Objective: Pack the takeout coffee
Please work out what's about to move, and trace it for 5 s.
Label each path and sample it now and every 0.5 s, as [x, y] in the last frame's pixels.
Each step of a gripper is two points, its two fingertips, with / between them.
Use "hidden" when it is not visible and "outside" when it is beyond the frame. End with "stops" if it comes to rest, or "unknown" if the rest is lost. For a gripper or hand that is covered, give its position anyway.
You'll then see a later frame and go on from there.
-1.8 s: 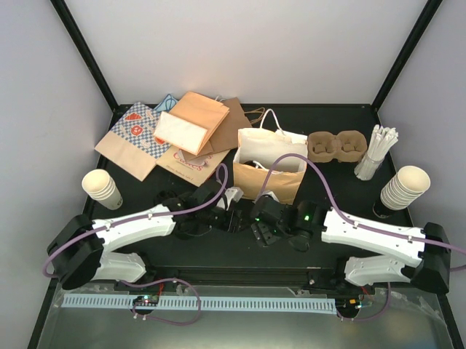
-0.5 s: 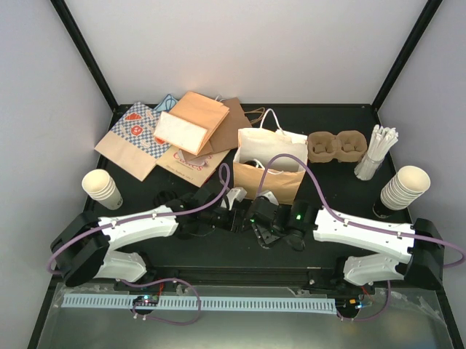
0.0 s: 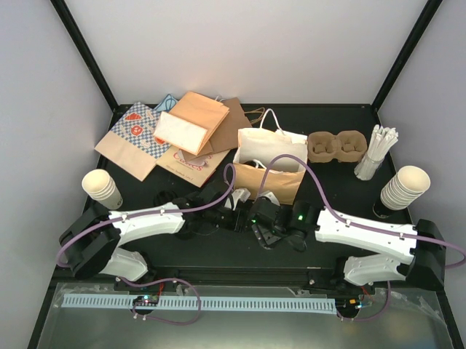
black lidded coffee cup with white lettering: [249, 217] [250, 217] [251, 217] [255, 217] [256, 218] [257, 219] [257, 220] [262, 223] [267, 227] [271, 232] [257, 216]
robot's left gripper: [249, 225]/[258, 226] [249, 225]/[258, 227] [249, 226]/[259, 228] [249, 224]/[261, 227] [250, 224]/[261, 226] [250, 227]/[261, 229] [251, 227]/[262, 229] [247, 224]/[259, 226] [235, 217]/[247, 220] [213, 199]/[228, 203] [185, 179]/[211, 183]
robot's right gripper: [257, 230]/[280, 218] [259, 229]/[284, 216] [259, 233]/[282, 220] [264, 232]/[287, 220] [263, 238]/[287, 223] [265, 241]/[285, 227] [264, 240]/[285, 227] [264, 239]/[283, 227] [264, 238]/[282, 227] [266, 235]/[284, 223] [258, 220]/[276, 207]

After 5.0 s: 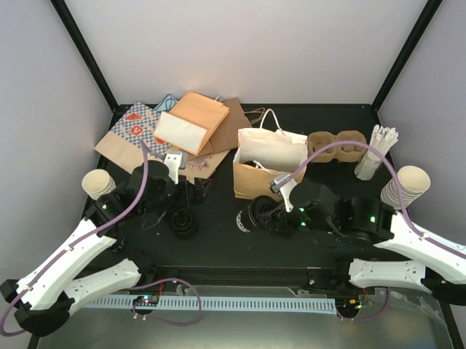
tan paper bag with white handles: [270, 165] [270, 165] [270, 165] [270, 166] [267, 173] [264, 183] [261, 197] [261, 200] [262, 199] [261, 199] [255, 207]
black lidded coffee cup with white lettering: [256, 215] [248, 171] [277, 128] [283, 151] [277, 171] [271, 190] [272, 197] [273, 198] [272, 199] [264, 206] [263, 211]
black lidded coffee cup: [252, 170] hidden [252, 170] [252, 171] [251, 177] [250, 182] [249, 188] [250, 190] [249, 191] [243, 195] [238, 202]
robot's left gripper: [185, 178]/[211, 182] [177, 162]/[204, 163] [188, 158]/[212, 159] [206, 158]/[229, 161] [211, 151]/[234, 158] [222, 153]/[242, 168] [237, 163]/[252, 188] [241, 161]/[252, 183] [251, 170]/[252, 171] [237, 175]/[238, 176] [231, 185]/[231, 186]
robot's right gripper: [258, 218]/[276, 205] [246, 177]/[265, 161] [283, 136]/[311, 125] [276, 157]/[302, 147] [267, 177]/[290, 165] [268, 197]/[288, 183] [270, 204]/[289, 190] [272, 204]/[290, 190] [272, 206]/[290, 191] [263, 216]/[277, 196] [261, 228]/[270, 205]

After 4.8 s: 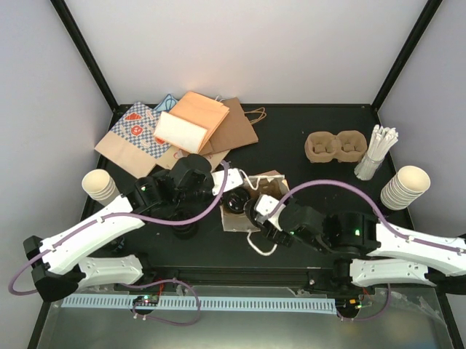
tan paper bag with white handles: [255, 203] [256, 214] [258, 218] [261, 218] [258, 220] [251, 224] [245, 228] [244, 232] [248, 235] stops
black lidded coffee cup with white lettering: [259, 210] [269, 213] [274, 214] [276, 215] [272, 217] [265, 220] [259, 223] hidden hidden hidden hidden
black lidded coffee cup: [237, 200] [240, 207] [243, 209] [245, 209] [241, 211] [234, 214] [227, 217] hidden hidden hidden hidden
robot's left gripper: [231, 183]/[231, 184] [235, 193]/[236, 193] [243, 198]/[243, 198] [244, 191]/[244, 191] [245, 193]/[246, 193] [247, 199]/[247, 200] [232, 201]/[232, 201] [222, 201]/[231, 224] [192, 158]/[218, 180] [211, 165]/[230, 172] [236, 171]/[240, 173]
robot's right gripper: [260, 224]/[271, 201] [265, 225]/[271, 202] [276, 226]/[278, 203] [276, 229]/[276, 207] [273, 234]/[273, 212] [275, 237]/[275, 215] [258, 242]/[257, 221] stops

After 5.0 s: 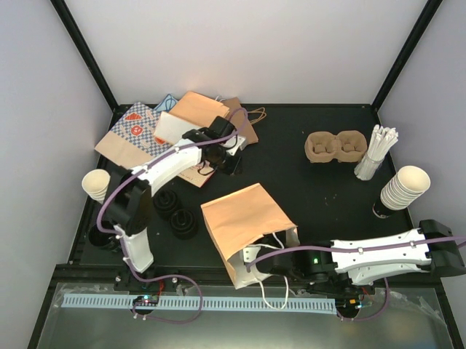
robot's left gripper: [238, 171]/[240, 172] [241, 177]/[241, 177] [247, 190]/[247, 190] [254, 198]/[254, 198] [256, 202]/[256, 202] [256, 205]/[256, 205] [258, 205]/[258, 205] [259, 205]/[259, 205] [260, 205]/[260, 205] [258, 202]/[261, 203] [264, 196]/[271, 196]
robot's right gripper: [258, 242]/[257, 223] [258, 241]/[256, 222] [258, 241]/[256, 222] [255, 240]/[253, 221] [256, 239]/[254, 220] [258, 239]/[255, 220] [260, 237]/[256, 219] [259, 235]/[256, 217] [259, 234]/[256, 215] [260, 234]/[258, 214] [264, 233]/[262, 213]

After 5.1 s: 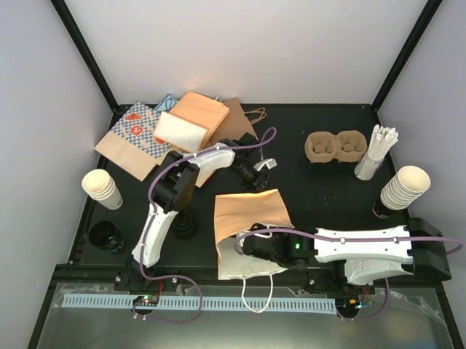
tan paper bag with white handles: [252, 234] [253, 234] [254, 234] [253, 232] [248, 233] [243, 234] [241, 235] [244, 234] [248, 235] stops
robot's left gripper: [268, 195]/[274, 196] [271, 195]/[280, 196] [281, 191]/[290, 193] [283, 200]/[286, 201] [280, 203]/[282, 204] [276, 202]/[278, 203] [275, 200]/[280, 202] [269, 176]/[281, 181] [259, 186]/[270, 190] [260, 193]/[266, 195] [259, 197]/[264, 198]

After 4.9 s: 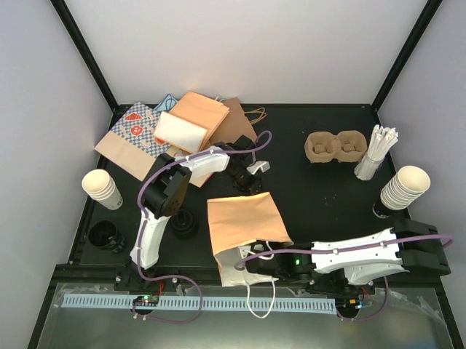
tan paper bag with white handles: [248, 237] [247, 236] [247, 237] [248, 236] [251, 231] [254, 220] [248, 199] [245, 191] [247, 187] stops
black lidded coffee cup with white lettering: hidden hidden hidden hidden hidden hidden [262, 204] [261, 198] [263, 195] stops
black lidded coffee cup: hidden hidden hidden [233, 224] [233, 220] [233, 212] [232, 200] [230, 195] [232, 192] [237, 191] [237, 190]
robot's left gripper: [259, 197]/[265, 198] [260, 201]/[262, 201] [259, 200]/[263, 201] [257, 196]/[267, 198] [246, 170]/[262, 173] [214, 145]/[235, 149] [202, 155]/[224, 159] [201, 167]/[222, 170] [208, 168]/[218, 168] [217, 162]/[218, 162] [216, 162]/[216, 162]
robot's right gripper: [262, 236]/[259, 219] [261, 235]/[259, 217] [259, 233]/[257, 215] [263, 236]/[262, 216] [262, 236]/[263, 215] [262, 225]/[266, 204] [257, 211]/[262, 191] [255, 207]/[259, 188] [253, 204]/[259, 177] [253, 197]/[260, 168] [246, 184]/[255, 155]

